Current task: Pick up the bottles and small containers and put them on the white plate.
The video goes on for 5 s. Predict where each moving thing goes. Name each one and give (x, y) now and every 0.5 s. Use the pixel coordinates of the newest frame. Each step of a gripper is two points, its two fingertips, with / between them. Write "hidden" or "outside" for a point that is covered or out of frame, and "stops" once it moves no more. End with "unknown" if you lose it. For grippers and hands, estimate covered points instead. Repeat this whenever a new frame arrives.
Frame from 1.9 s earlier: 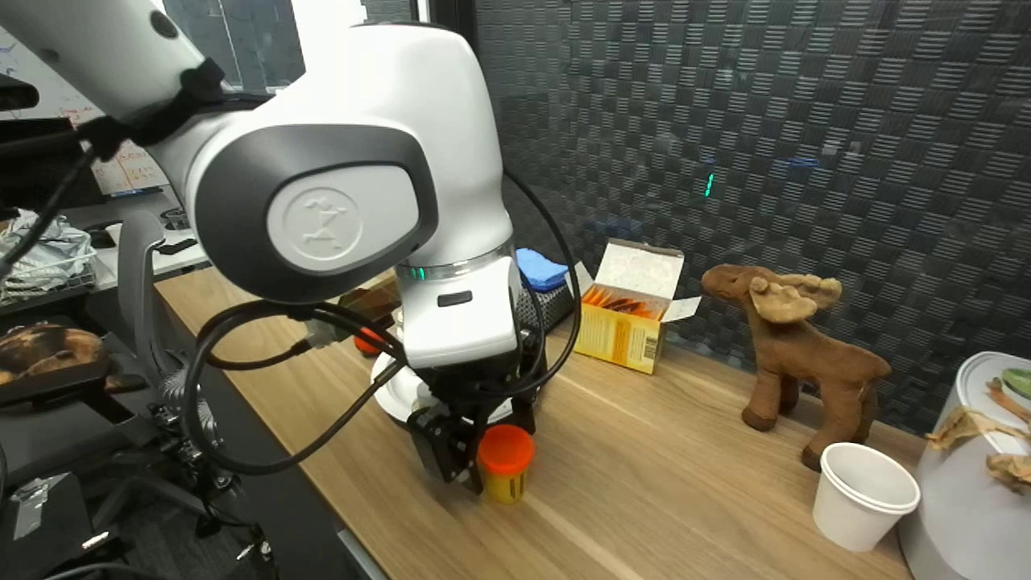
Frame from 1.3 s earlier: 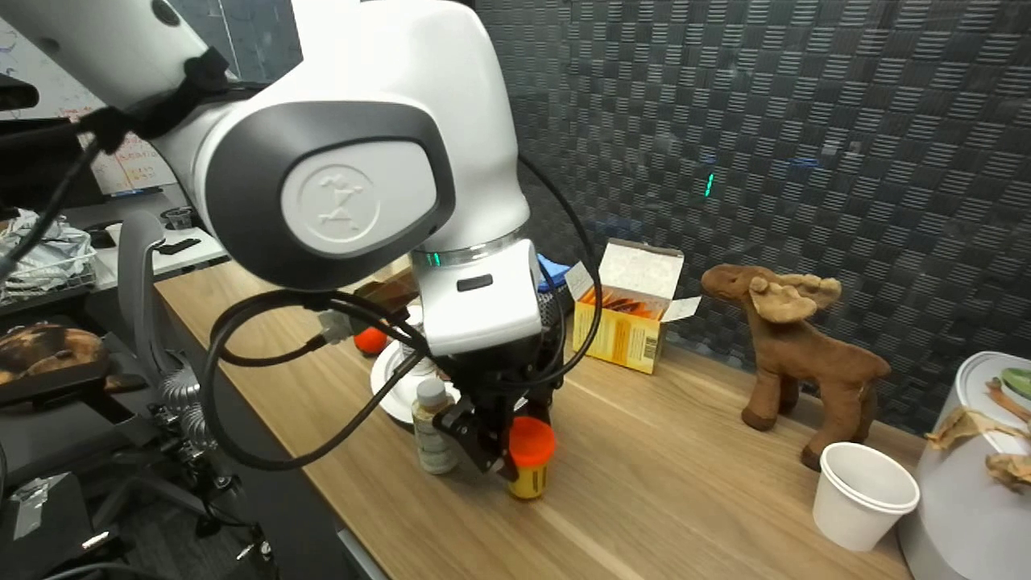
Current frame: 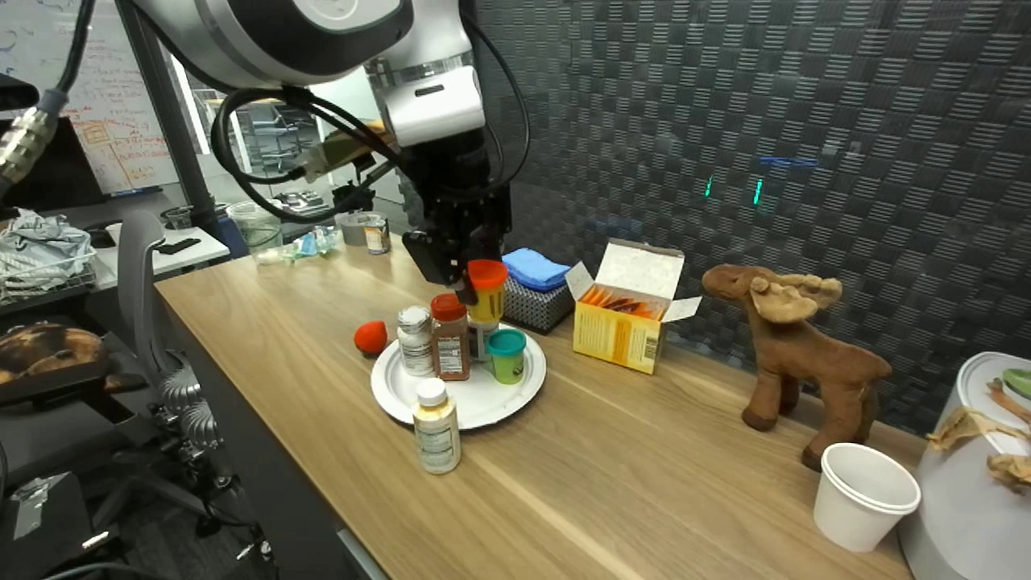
yellow tub with orange lid: (485, 290) (466, 320) (454, 359) (457, 376) (474, 387) (478, 383) (482, 380) stops
gripper: (472, 304)/(496, 279) (450, 332)/(479, 310) (436, 371)/(467, 350) (438, 387)/(472, 369) (456, 397)/(489, 378) (466, 391)/(499, 372) (469, 363)/(522, 325) (454, 318)/(512, 273) (403, 321)/(457, 270) (373, 386)/(434, 330) (376, 398)/(435, 341)

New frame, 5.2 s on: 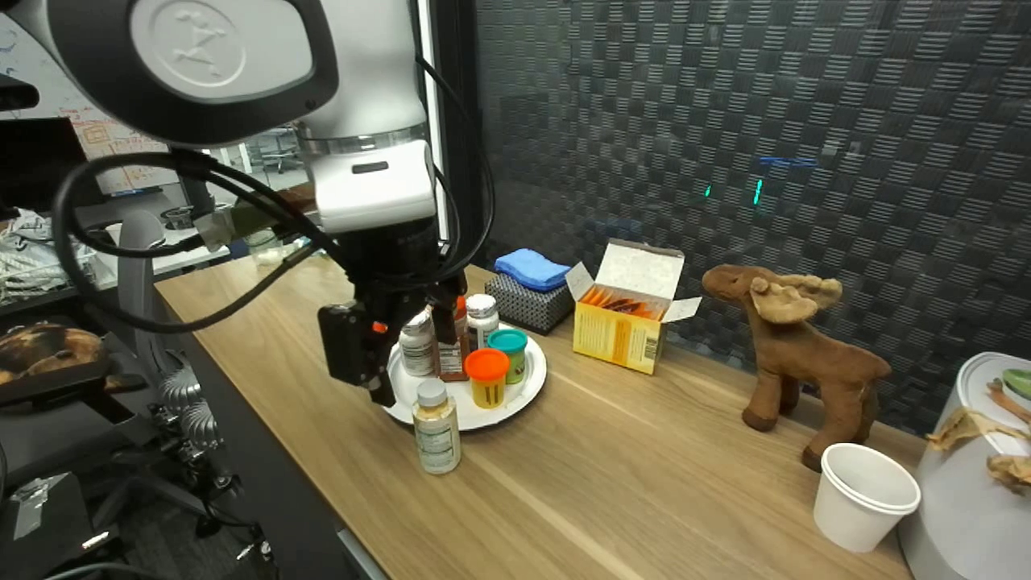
pale supplement bottle with white cap: (437, 429) (437, 429) (437, 427) (429, 379) (418, 316) (415, 323) (422, 359) (448, 374) (457, 378) stops
gripper: (388, 401)/(445, 345) (417, 400)/(463, 350) (421, 407)/(442, 385) (421, 379)/(438, 362) (394, 257)/(407, 245) (399, 303)/(408, 290) (410, 341)/(418, 327) (437, 356)/(445, 341) (453, 354)/(461, 338) (430, 331)/(449, 294) (366, 220)/(382, 193)

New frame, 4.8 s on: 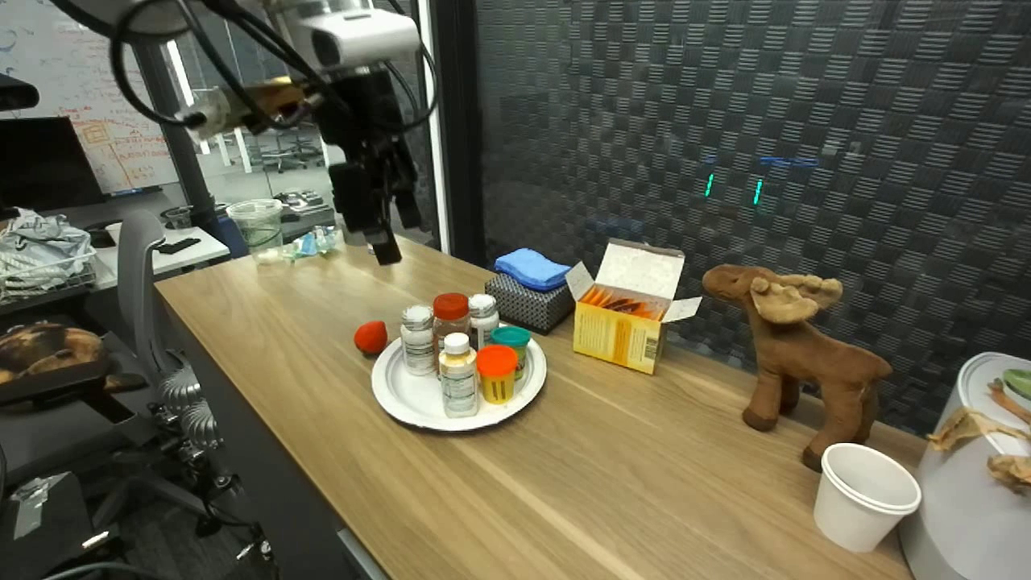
red toy strawberry: (371, 338) (371, 338) (371, 338) (371, 338) (371, 338) (372, 336) (371, 322) (350, 311) (362, 336) (402, 366) (422, 378)
gripper: (397, 265)/(416, 231) (334, 213)/(343, 190) (348, 286)/(343, 259) (357, 334)/(349, 306) (362, 343)/(355, 315) (367, 350)/(363, 334) (369, 335)/(365, 321) (342, 327)/(342, 311) (346, 355)/(350, 337) (375, 376)/(383, 355) (385, 352)/(398, 316)

